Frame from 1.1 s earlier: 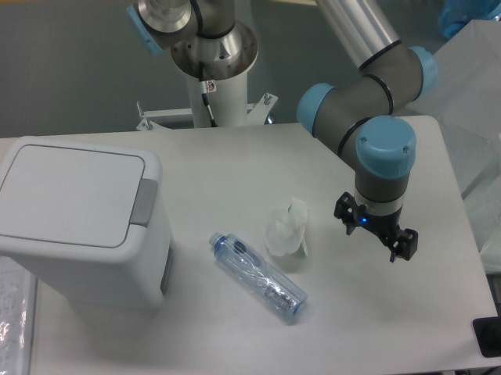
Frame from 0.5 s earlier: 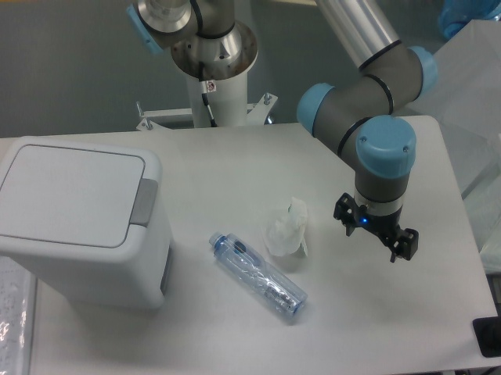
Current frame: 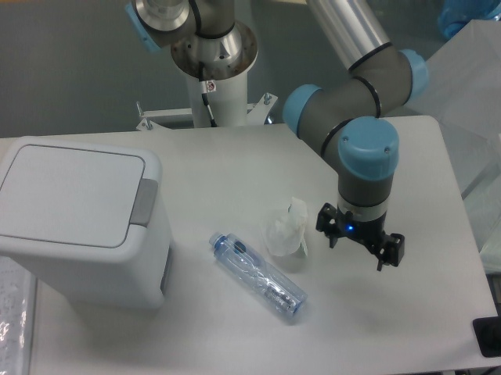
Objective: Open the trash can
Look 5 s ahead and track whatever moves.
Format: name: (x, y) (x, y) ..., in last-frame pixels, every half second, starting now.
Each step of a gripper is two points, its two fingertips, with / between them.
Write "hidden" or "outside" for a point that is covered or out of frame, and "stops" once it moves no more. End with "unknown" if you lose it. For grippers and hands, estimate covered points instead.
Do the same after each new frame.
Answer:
white trash can lid: (70, 195) (70, 195) (70, 195) (70, 195) (70, 195) (70, 195) (70, 195) (70, 195) (13, 158) (11, 168) (11, 168)
gripper: (384, 263)/(340, 243) (351, 277)/(302, 262) (343, 286)/(288, 285) (299, 285)/(241, 285) (227, 224)/(166, 212) (204, 199)/(147, 186) (211, 215)/(154, 203) (210, 218)/(154, 206) (210, 220)/(154, 208) (211, 217)/(151, 204) (265, 235)/(203, 224)

